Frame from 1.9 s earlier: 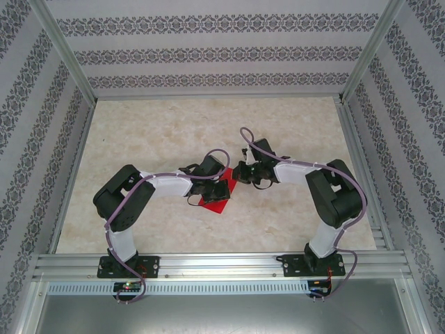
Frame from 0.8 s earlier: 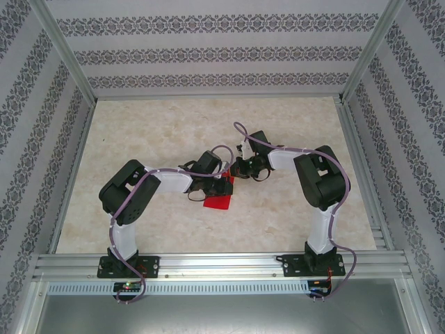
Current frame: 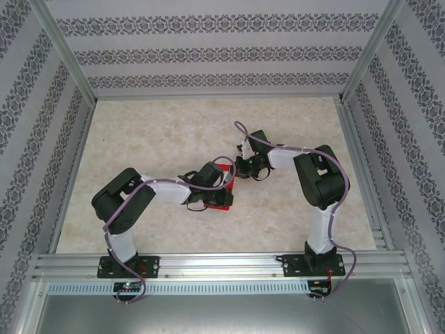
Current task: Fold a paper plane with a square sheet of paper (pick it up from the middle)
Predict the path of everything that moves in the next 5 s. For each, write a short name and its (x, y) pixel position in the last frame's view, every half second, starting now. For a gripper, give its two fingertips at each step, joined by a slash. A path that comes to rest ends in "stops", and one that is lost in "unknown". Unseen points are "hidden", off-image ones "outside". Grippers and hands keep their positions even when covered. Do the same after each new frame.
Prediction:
robot's left gripper: (231, 203)/(232, 203) (231, 209)/(231, 209) (231, 206)/(231, 206) (229, 205)/(229, 205) (228, 206)/(228, 206) (226, 206)/(227, 206) (222, 201)/(222, 201) (219, 203)/(219, 203) (219, 203)/(219, 203) (219, 203)/(219, 203) (199, 186)/(210, 181)
robot's right gripper: (231, 175)/(231, 175) (231, 175)/(231, 175) (231, 175)/(231, 175) (231, 173)/(231, 173) (228, 188)/(228, 188) (228, 192)/(228, 192) (227, 191)/(227, 191) (224, 200)/(224, 200) (229, 207)/(229, 207) (227, 210)/(227, 210) (227, 186)/(237, 188)

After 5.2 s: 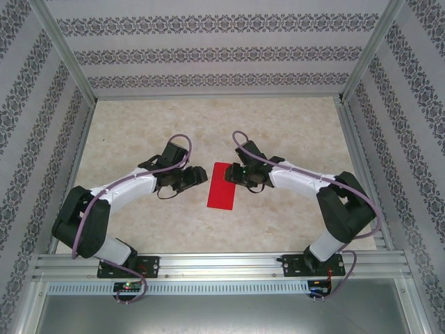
robot's left gripper: (192, 186)/(205, 180) (198, 197)/(211, 191) (205, 202)/(217, 196) (209, 204)/(220, 199) (213, 194)/(223, 190) (220, 190)/(227, 186) (221, 189)/(225, 187) (220, 189)/(224, 188) (221, 190)/(224, 188) (223, 192)/(226, 191) (224, 193)/(227, 192)
robot's right gripper: (227, 178)/(237, 180) (224, 178)/(232, 181) (222, 177)/(230, 180) (222, 176)/(229, 180) (222, 176)/(229, 179) (224, 177)/(230, 180) (229, 176)/(235, 179) (226, 189)/(232, 192) (230, 191)/(230, 191) stops

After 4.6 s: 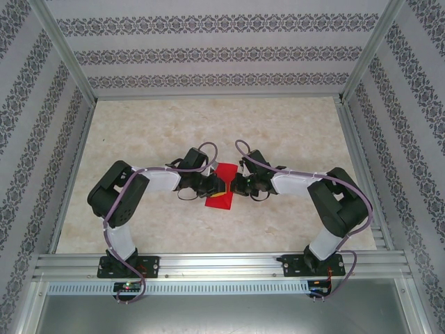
robot's left gripper: (223, 193)/(226, 192) (224, 193)/(227, 192) (224, 193)/(226, 192) (224, 194)/(226, 193) (223, 194)/(225, 194) (221, 195)/(223, 195) (221, 196)/(223, 195) (221, 195)/(222, 195) (221, 192)/(222, 192) (220, 189)/(221, 189) (217, 187)/(221, 185)

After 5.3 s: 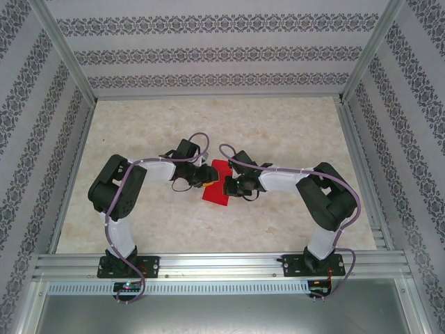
robot's left gripper: (211, 183)/(217, 180) (204, 173)/(210, 171) (214, 185)/(215, 185) (215, 187)/(216, 187) stops
robot's right gripper: (227, 194)/(227, 194) (227, 194)/(227, 194) (226, 193)/(226, 193) (229, 197)/(229, 197) (229, 196)/(229, 196) (219, 195)/(219, 195) (222, 200)/(222, 200) (224, 203)/(224, 203) (231, 210)/(232, 210) (221, 200)/(222, 200) (220, 199)/(221, 199)

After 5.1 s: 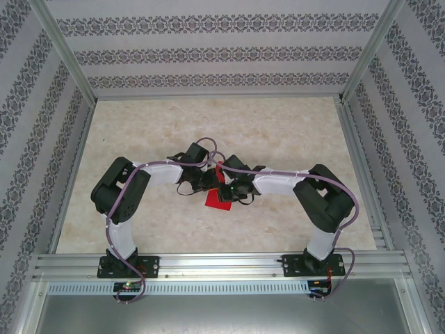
robot's left gripper: (217, 188)/(217, 188) (217, 188)/(217, 188) (217, 188)/(217, 188) (218, 190)/(219, 189) (224, 196)/(224, 196) (223, 197)/(224, 197) (213, 185)/(217, 184) (204, 176)/(211, 174) (199, 182)/(209, 178) (203, 187)/(212, 182) (208, 189)/(216, 185)
robot's right gripper: (220, 199)/(221, 199) (228, 211)/(229, 211) (226, 203)/(227, 203) (228, 206)/(228, 206) (228, 206)/(228, 206) (228, 206)/(228, 206) (227, 206)/(227, 206) (226, 202)/(229, 202) (231, 177)/(240, 179) (229, 188)/(234, 189) (230, 188)/(231, 188)

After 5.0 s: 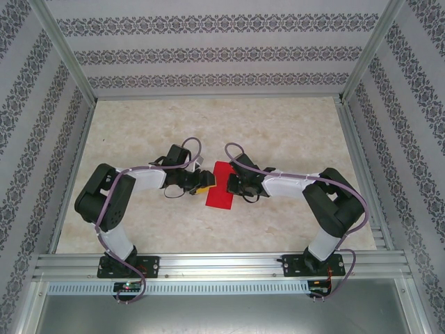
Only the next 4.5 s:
red paper: (222, 185) (222, 186) (222, 185) (222, 184) (221, 178) (208, 154) (192, 141) (202, 155) (215, 167) (221, 174)
robot's left gripper: (208, 189)/(216, 185) (212, 190)/(219, 186) (215, 189)/(220, 186) (217, 188)/(220, 186) (218, 185)/(218, 184) (200, 157)/(200, 157) (199, 150)/(199, 150) (217, 170)/(217, 171) (223, 180)/(230, 185) (219, 172)/(233, 176)
robot's right gripper: (230, 188)/(231, 188) (231, 188)/(232, 189) (232, 188)/(232, 189) (232, 189)/(232, 189) (234, 177)/(247, 182) (256, 173)/(276, 184) (270, 174)/(290, 187) (285, 169)/(305, 184) (280, 160)/(301, 174) (263, 161)/(277, 169)

